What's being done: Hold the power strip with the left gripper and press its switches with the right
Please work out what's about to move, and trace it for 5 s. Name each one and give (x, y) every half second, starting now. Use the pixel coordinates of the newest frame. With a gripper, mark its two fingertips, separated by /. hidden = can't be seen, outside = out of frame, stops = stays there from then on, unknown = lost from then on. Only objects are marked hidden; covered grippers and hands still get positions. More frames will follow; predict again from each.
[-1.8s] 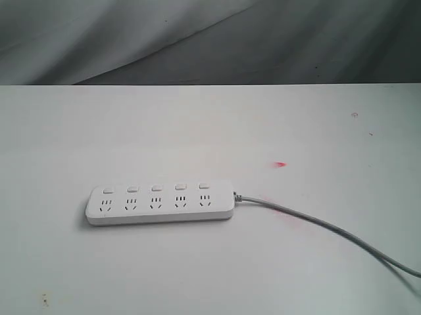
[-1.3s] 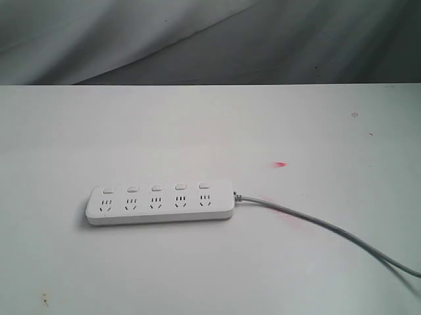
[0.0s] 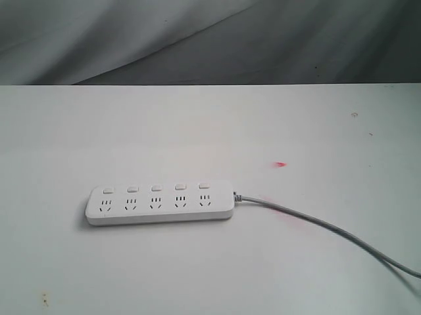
left gripper: outside outside outside outside outside (51, 169)/(47, 182) (84, 172)/(64, 211) (98, 178)/(83, 215) (101, 183)/(85, 220) (105, 184)/(91, 219) (107, 184)/(93, 220)

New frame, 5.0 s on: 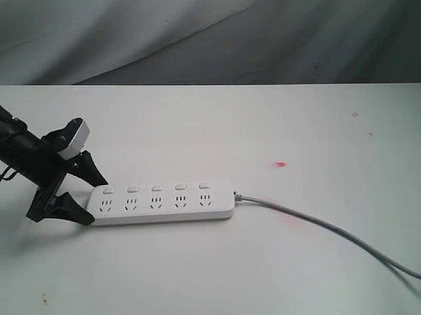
right gripper: outside outside outside outside outside outside outside outside (224, 79)/(227, 85) (187, 118)/(190, 124) (148, 155)/(152, 159)

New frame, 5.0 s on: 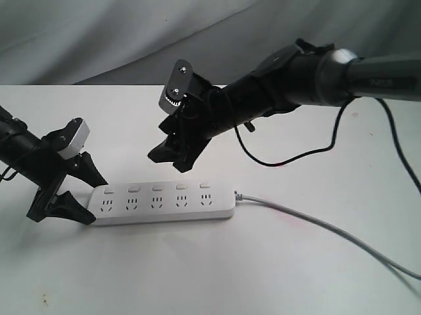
right gripper: (148, 155)/(152, 159) (110, 175)/(114, 179) (104, 181)/(108, 185) (102, 186)/(106, 190) (101, 189)/(106, 193) (98, 188)/(103, 192) (100, 186)/(105, 190) (103, 185)/(107, 189) (104, 185)/(108, 189) (99, 187)/(103, 191) (110, 169)/(115, 173)

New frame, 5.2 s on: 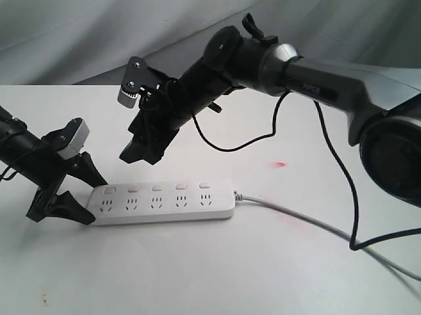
right gripper: (120, 156)/(124, 161) (124, 175)/(128, 179) (126, 186)/(130, 190) (124, 182)/(129, 186) (121, 185)/(126, 189) (121, 186)/(125, 190) (121, 186)/(125, 190) (121, 186)/(125, 190) (120, 186)/(125, 190) (118, 180)/(122, 184) (141, 164)/(145, 168)

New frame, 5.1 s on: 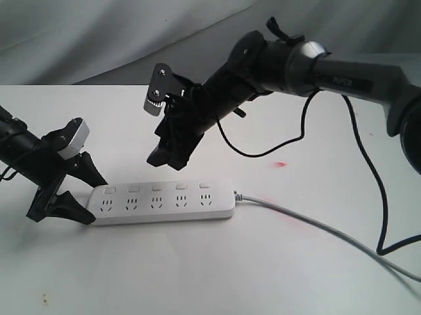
right gripper: (147, 161)/(151, 165) (153, 179)/(158, 183) (145, 187)/(149, 191) (147, 181)/(152, 185) (148, 181)/(152, 185) (147, 181)/(152, 185) (147, 182)/(151, 186) (149, 182)/(154, 186) (153, 182)/(158, 186) (163, 170)/(168, 174) (174, 157)/(178, 161)

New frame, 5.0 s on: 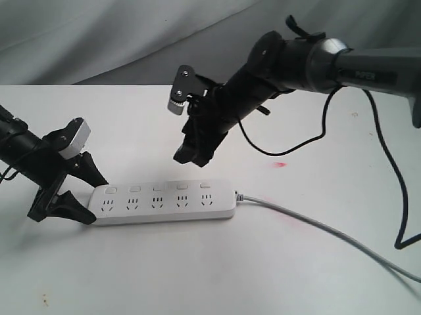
right gripper: (174, 157)/(178, 161) (175, 169)/(179, 173) (175, 180)/(180, 184) (173, 181)/(177, 185) (173, 182)/(178, 186) (182, 179)/(187, 183) (196, 173)/(201, 177) (195, 180)/(200, 184) (197, 180)/(201, 184) outside outside

